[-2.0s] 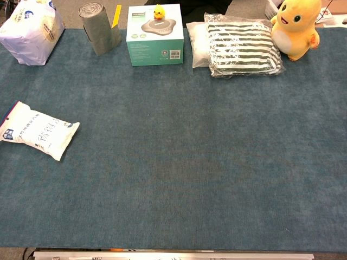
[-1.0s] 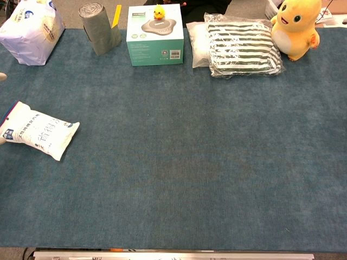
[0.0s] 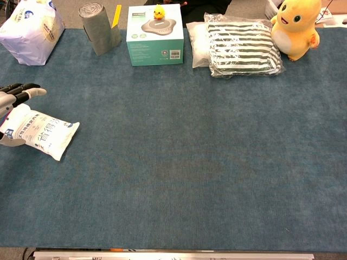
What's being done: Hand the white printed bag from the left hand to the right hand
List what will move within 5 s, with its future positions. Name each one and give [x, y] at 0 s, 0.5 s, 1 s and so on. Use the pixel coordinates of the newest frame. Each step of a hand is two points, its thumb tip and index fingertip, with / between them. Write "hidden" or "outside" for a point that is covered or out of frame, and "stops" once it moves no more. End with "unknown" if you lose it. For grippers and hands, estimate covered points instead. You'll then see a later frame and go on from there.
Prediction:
left robot hand: [25, 141]/[47, 92] [17, 144]/[38, 95] [18, 144]/[40, 98] [14, 145]/[38, 101] [16, 144]/[42, 102] [20, 139]/[44, 104] [15, 141]/[42, 107] [14, 143]/[43, 108] [15, 142]/[42, 112] [18, 141]/[42, 114] [22, 140]/[42, 113]

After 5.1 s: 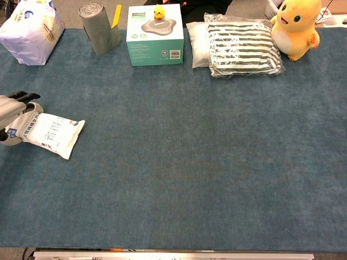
white printed bag: [44, 130] [47, 123] [65, 121] [100, 113] [121, 106] [137, 103] [150, 107] [162, 111] [173, 116] [182, 121] [187, 125]
left robot hand: [22, 139]/[42, 112] [25, 135]/[42, 105] [44, 134]/[60, 102] [80, 125]/[94, 94] [101, 118]/[113, 87] [118, 117]/[129, 85] [130, 122]/[142, 90] [140, 128]/[153, 94] [148, 134]/[164, 100] [156, 139]/[173, 104] [160, 143]/[178, 108]
right robot hand: outside outside [343, 124]/[346, 62] [303, 113]/[304, 52] [261, 117]/[254, 58] [234, 118]/[220, 59] [224, 121]/[204, 63] [217, 128]/[193, 74] [210, 129]/[192, 87] [207, 128]/[196, 96] [209, 128]/[206, 104]

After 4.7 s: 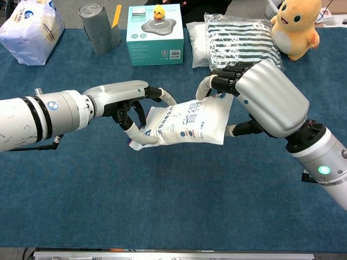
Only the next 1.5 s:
white printed bag: [184, 123] [188, 127] [193, 124] [198, 119]
left robot hand: [158, 141]/[176, 105] [162, 144]/[180, 109] [156, 154]/[180, 102] [151, 161]/[181, 104]
right robot hand: [207, 128]/[199, 99] [211, 129]/[211, 108] [214, 127]/[216, 108] [217, 123]/[219, 105]

